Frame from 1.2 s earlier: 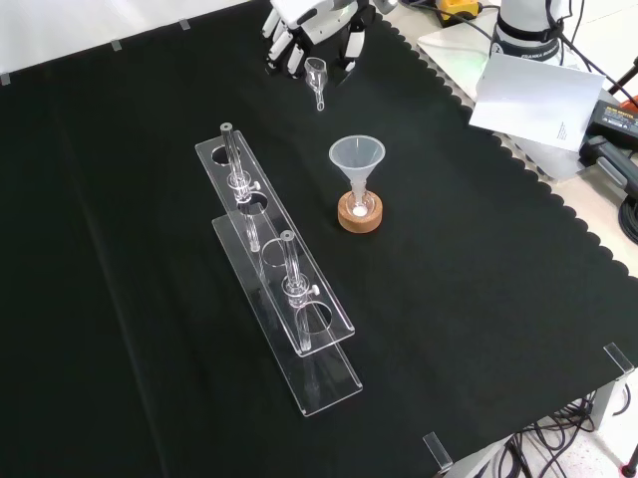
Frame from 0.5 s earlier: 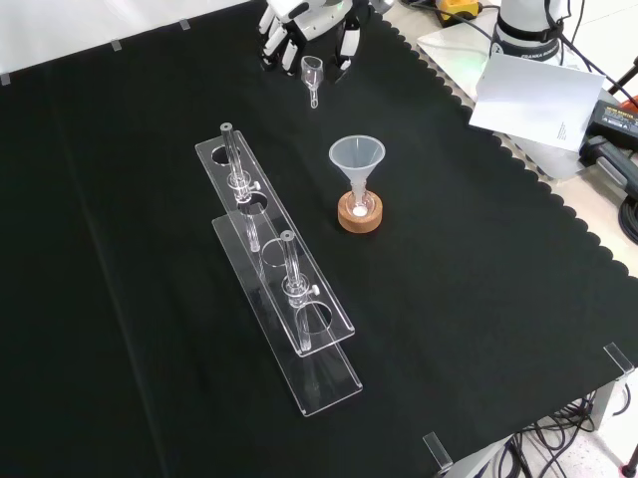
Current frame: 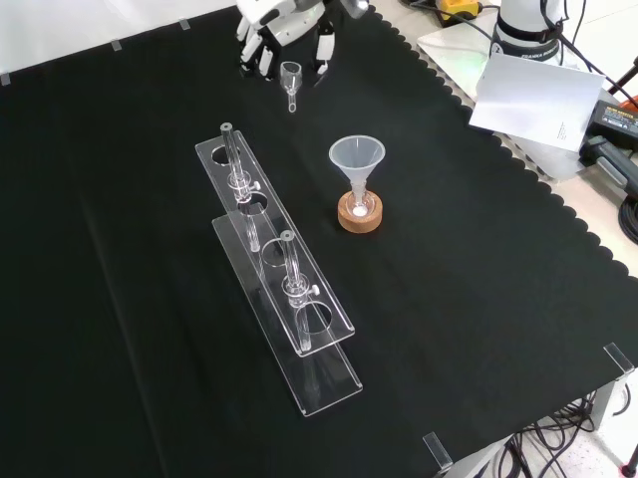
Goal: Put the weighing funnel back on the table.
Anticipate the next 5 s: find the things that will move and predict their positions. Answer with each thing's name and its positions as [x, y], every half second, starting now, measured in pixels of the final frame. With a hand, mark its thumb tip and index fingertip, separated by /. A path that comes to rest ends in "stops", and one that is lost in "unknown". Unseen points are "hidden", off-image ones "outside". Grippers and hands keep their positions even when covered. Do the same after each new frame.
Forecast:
clear glass weighing funnel: [291, 83] [269, 77] [248, 94] [231, 111] [221, 129] [215, 145] [215, 152] [216, 162] [216, 167] [216, 172] [216, 175]
white five-fingered robot hand: [312, 84]/[273, 81] [290, 79]/[252, 75] [268, 96]/[230, 93] [249, 113]/[213, 110] [239, 129]/[203, 127] [234, 144]/[198, 144] [234, 150]/[198, 152] [234, 159]/[198, 162] [234, 164]/[198, 168] stops

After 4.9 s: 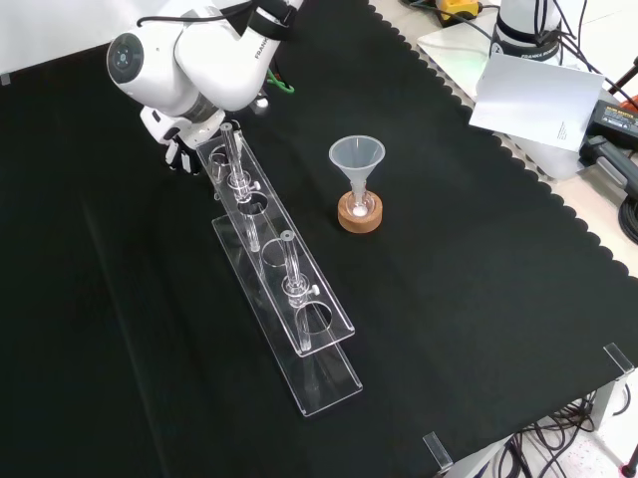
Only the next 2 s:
white five-fingered robot hand: [234, 167]/[198, 172] [240, 164]/[188, 174] [248, 157]/[182, 169] [257, 139]/[189, 144] [267, 121]/[197, 117]

